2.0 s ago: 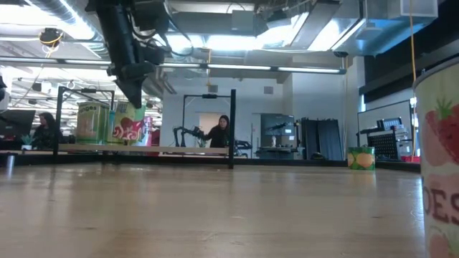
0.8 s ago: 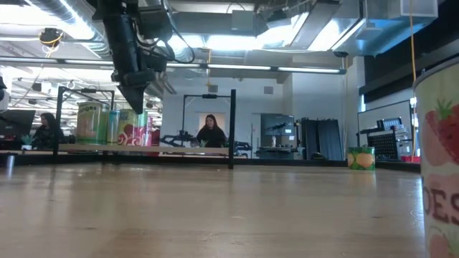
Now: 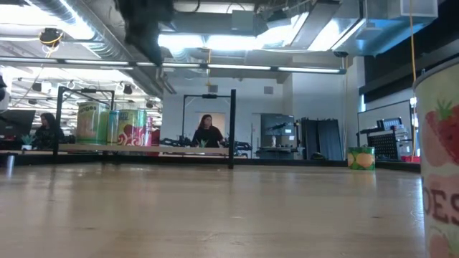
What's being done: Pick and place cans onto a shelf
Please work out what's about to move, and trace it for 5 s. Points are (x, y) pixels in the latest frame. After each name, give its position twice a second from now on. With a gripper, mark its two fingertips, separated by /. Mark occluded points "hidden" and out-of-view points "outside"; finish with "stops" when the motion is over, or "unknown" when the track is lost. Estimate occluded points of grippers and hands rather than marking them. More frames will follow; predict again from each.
green sliced peaches can: (361, 158) (361, 158) (361, 158) (361, 158) (361, 158) (361, 158) (360, 158) (359, 158) (355, 134) (332, 100) (288, 90)
robot's left gripper: (160, 67)/(161, 67) (147, 23)/(147, 21) (144, 15)/(144, 12) stops
robot's right gripper: outside outside (364, 33)/(366, 34) (358, 92)/(361, 92) (355, 111)/(358, 110) (343, 132)/(349, 131) (348, 147)/(354, 145) (352, 153)/(352, 153) (349, 132)/(349, 132) (333, 90)/(333, 90) (300, 77)/(300, 77)

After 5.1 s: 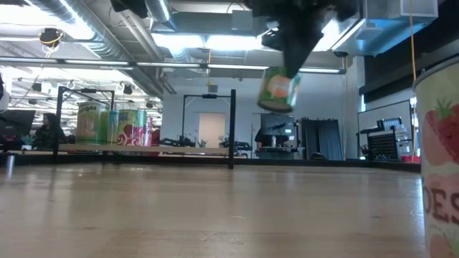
green sliced peaches can: (279, 90) (226, 113) (226, 129) (226, 145) (227, 158) stops
robot's left gripper: (145, 16)/(145, 14) (143, 20)/(143, 17) (137, 22)/(137, 20) (135, 24)/(134, 21) (135, 23)/(134, 21) (142, 18)/(141, 17) (167, 34)/(167, 30) (208, 91)/(210, 90) (214, 117)/(219, 115) (212, 123)/(218, 121) (212, 126)/(217, 124)
robot's right gripper: (290, 82)/(289, 82) (242, 108)/(242, 108) (239, 153)/(237, 153) (241, 122)/(237, 122) (235, 25)/(232, 27) outside outside outside stops

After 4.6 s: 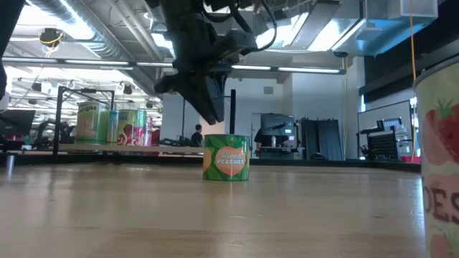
green sliced peaches can: (227, 158) (227, 158) (227, 158) (227, 158) (235, 156) (212, 145) (205, 82) (198, 97) (189, 128) (185, 132) (182, 135)
robot's left gripper: (212, 124)/(218, 122) (212, 126)/(217, 125) (206, 135)/(212, 133) (211, 133)/(216, 132) (216, 151)/(221, 149) (205, 137)/(205, 137) (202, 68)/(202, 68) (195, 89)/(195, 89) (182, 122)/(182, 122) (174, 128)/(176, 128) (183, 112)/(185, 112)

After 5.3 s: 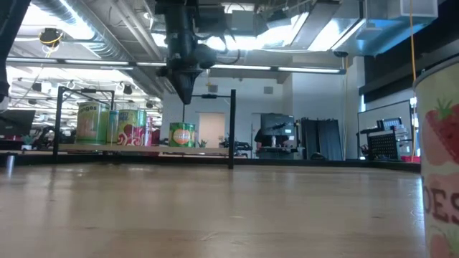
robot's left gripper: (186, 104)/(187, 104) (187, 116)/(187, 116) (183, 124)/(183, 124) (175, 125)/(175, 125) (172, 124)/(172, 124) (178, 130)/(178, 130) (175, 129)/(175, 129) (190, 106)/(190, 106) (179, 9)/(179, 9) outside outside

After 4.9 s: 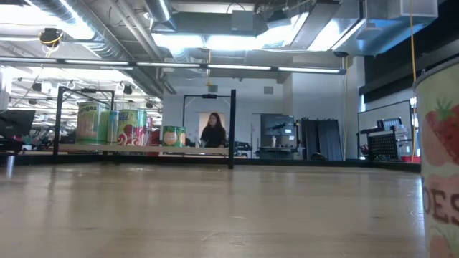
cream and red tomato can: (453, 168) (453, 168) (453, 168) (453, 168) (453, 168) (453, 168) (434, 168) (365, 141) (221, 69) (192, 82) (191, 88)
robot's left gripper: outside outside outside outside outside outside outside outside outside outside (127, 1)/(127, 1)
robot's right gripper: outside outside outside outside outside/(456, 49) outside/(444, 150) (446, 179)/(404, 183) (326, 163)/(325, 163) (225, 79)/(225, 80) (200, 72)/(200, 72) (198, 78)/(198, 78)

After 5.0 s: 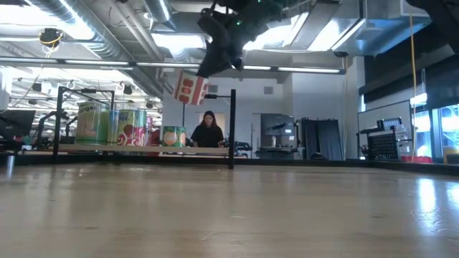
cream and red tomato can: (191, 88) (187, 112) (185, 127) (186, 126) (186, 129) (186, 134) stops
robot's left gripper: (127, 1)/(127, 1) (132, 20)/(132, 20) (131, 22)/(131, 22) (131, 22)/(131, 22) (132, 21)/(132, 21) (132, 21)/(132, 21) (132, 21)/(132, 21) (135, 26)/(135, 26) (165, 40)/(165, 40) (187, 67)/(187, 67) (209, 109)/(209, 109)
robot's right gripper: (198, 78)/(198, 78) (191, 105)/(191, 105) (192, 113)/(192, 113) (193, 113)/(194, 112) (192, 111)/(193, 111) (189, 111)/(191, 110) (188, 108)/(188, 108) (189, 94)/(189, 94) (198, 12)/(198, 12) outside outside

